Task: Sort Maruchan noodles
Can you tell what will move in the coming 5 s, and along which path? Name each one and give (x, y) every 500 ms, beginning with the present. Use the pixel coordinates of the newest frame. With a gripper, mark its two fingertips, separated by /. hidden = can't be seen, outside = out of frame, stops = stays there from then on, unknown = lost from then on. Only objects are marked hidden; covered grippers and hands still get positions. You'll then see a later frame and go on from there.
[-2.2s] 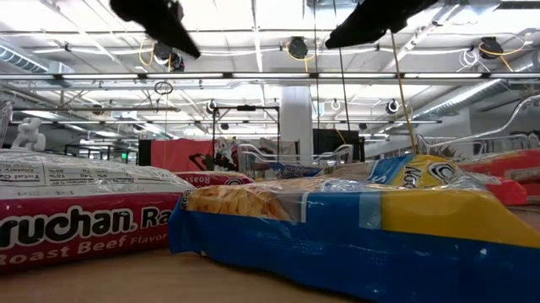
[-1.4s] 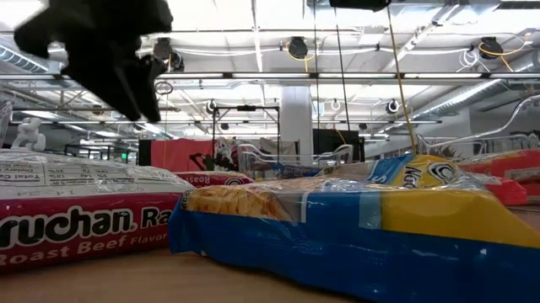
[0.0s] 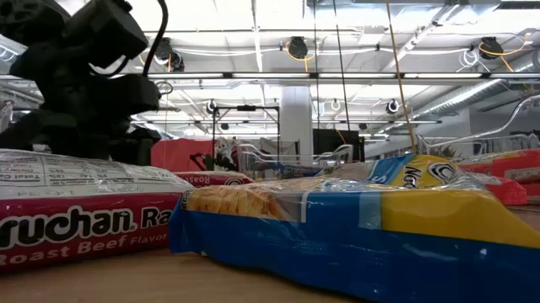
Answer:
dark red roast beef ramen packet: (201, 185) (201, 185) (213, 177) (222, 164) (226, 157) (228, 152) (229, 150) (229, 148) (242, 149) (262, 158) (262, 158)
robot's left gripper: (149, 200)/(124, 207) (161, 201)/(145, 207) (188, 178)/(188, 179) (218, 142)/(218, 142) (222, 131)/(222, 132) (227, 124)/(227, 124) (230, 119)/(230, 119) (230, 115)/(230, 115) (227, 91)/(230, 93) (207, 78)/(211, 73) (199, 133)/(203, 127)
robot's right gripper: outside outside outside (304, 51)/(306, 68) (284, 102)/(287, 117) (260, 128)/(266, 146) (263, 141)/(265, 156) (262, 143)/(263, 150) (266, 123)/(266, 130) (272, 121)/(272, 121) (271, 119)/(271, 119)

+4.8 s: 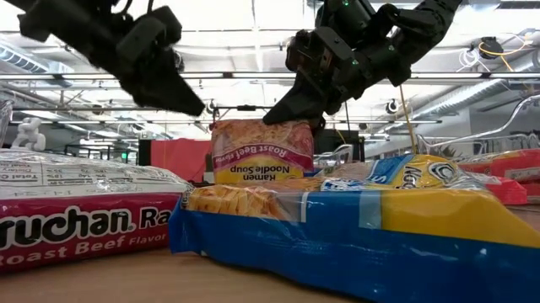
dark red roast beef ramen packet: (262, 158) (262, 158) (262, 158) (266, 149) (271, 125) (187, 57) (121, 3) hidden hidden hidden hidden
robot's left gripper: (201, 115)/(204, 109) (211, 153)/(215, 148) (239, 167)/(242, 163) (247, 160)/(247, 158) (250, 130)/(251, 125) (185, 71)/(180, 61) outside outside outside outside outside
robot's right gripper: (271, 119)/(271, 119) (271, 118)/(271, 118) (270, 118)/(270, 118) (273, 97)/(273, 97) (297, 57)/(297, 57) (331, 15)/(331, 15) (330, 10)/(330, 10) (326, 22)/(326, 22) stops

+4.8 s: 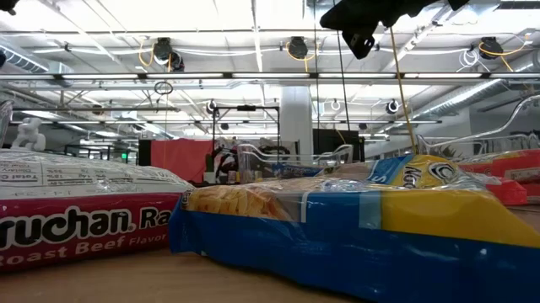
orange chicken ramen packet: (462, 189) (462, 189) (462, 189) (462, 189) (462, 189) (462, 189) hidden hidden hidden (413, 173) (382, 136)
robot's left gripper: outside outside outside (106, 37)/(82, 32) (82, 81)/(63, 86) (82, 87)/(62, 92) (83, 87)/(63, 92) (83, 87)/(63, 91) (87, 85)/(67, 89) (123, 64)/(107, 68) (210, 14)/(201, 17)
robot's right gripper: (326, 21)/(326, 21) (331, 30)/(331, 30) (331, 54)/(331, 54) (353, 70)/(353, 70) (391, 101)/(391, 101) (433, 157)/(423, 158) (436, 180)/(420, 170) (433, 187)/(411, 168) (430, 180)/(424, 174) (418, 171)/(418, 171) (380, 93)/(380, 93)

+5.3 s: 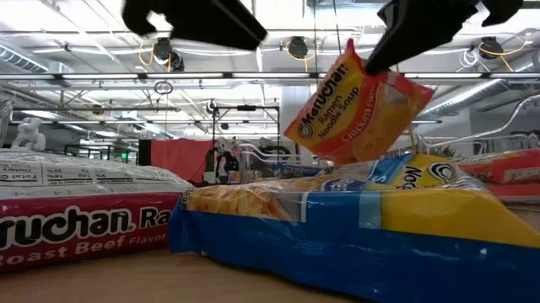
orange chicken ramen packet: (359, 108) (355, 106) (352, 104) (346, 117) (340, 129) (337, 134) (337, 133) (337, 135) (358, 120) (393, 95) (483, 48)
robot's left gripper: (265, 35)/(258, 45) (305, 70)/(302, 81) (319, 101)/(323, 111) (328, 102)/(328, 104) (317, 117)/(319, 119) (314, 124)/(316, 125) (314, 123)/(317, 124) (313, 125)/(315, 126) (314, 123)/(317, 123) (314, 122)/(319, 120) (315, 118)/(320, 117)
robot's right gripper: (369, 70)/(369, 70) (356, 57)/(356, 57) (348, 58)/(348, 58) (348, 60)/(348, 60) (340, 44)/(339, 49) (344, 61)/(344, 71) (340, 115)/(339, 121) (348, 128)/(345, 131) (359, 131)/(355, 134) (405, 75)/(398, 87) (483, 25)/(473, 47)

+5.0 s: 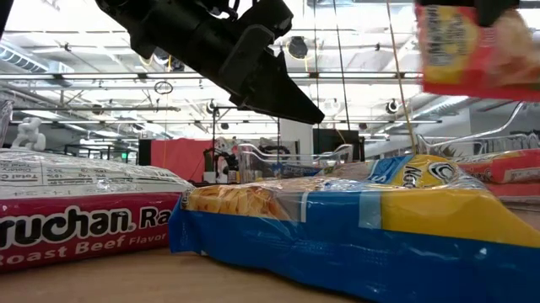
orange chicken ramen packet: (483, 48) (519, 80) (524, 106) (528, 115) (535, 131) (535, 139) (528, 150) (523, 158) stops
robot's left gripper: (315, 118)/(320, 117) (315, 118)/(320, 117) (314, 121)/(318, 120) (312, 123)/(317, 121) (313, 122)/(318, 120) (317, 115)/(323, 111) (311, 128)/(314, 124) (301, 134)/(289, 127) (254, 144)/(224, 136) (192, 143)/(173, 129) (178, 149)/(128, 145)
robot's right gripper: (483, 25)/(473, 47) (529, 51)/(522, 67) outside outside outside (503, 70)/(493, 89) (403, 38)/(396, 55) (379, 62)/(376, 71) (381, 63)/(376, 73) (378, 59)/(373, 69) (378, 59)/(373, 69)

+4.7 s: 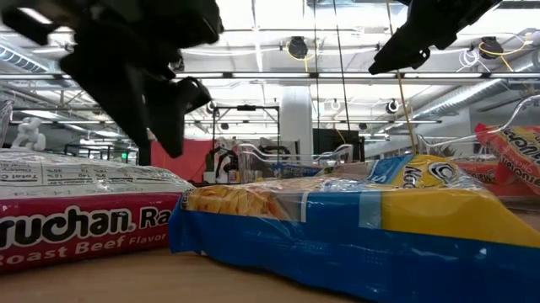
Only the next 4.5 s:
roast beef ramen packet with white label: (76, 209) (78, 207) (80, 205) (82, 206) (88, 207) (124, 185) (211, 130) (251, 100) (260, 86) (258, 79)
blue and yellow ramen packet: (363, 229) (363, 229) (363, 229) (363, 229) (372, 230) (386, 231) stops
robot's left gripper: (176, 154)/(142, 142) (177, 149)/(120, 151) (168, 173)/(110, 187) (150, 194)/(107, 201) (130, 201)/(115, 203) (193, 167)/(192, 167) (237, 73)/(237, 73) (241, 63)/(241, 63) (255, 39)/(255, 39) (258, 31)/(258, 31)
robot's right gripper: (378, 59)/(373, 69) (378, 59)/(373, 69) (379, 60)/(374, 70) (379, 60)/(374, 70) (379, 60)/(374, 70) (367, 54)/(364, 65) (335, 69)/(339, 78) (306, 72)/(310, 83) (287, 49)/(297, 73) (280, 57)/(290, 77)

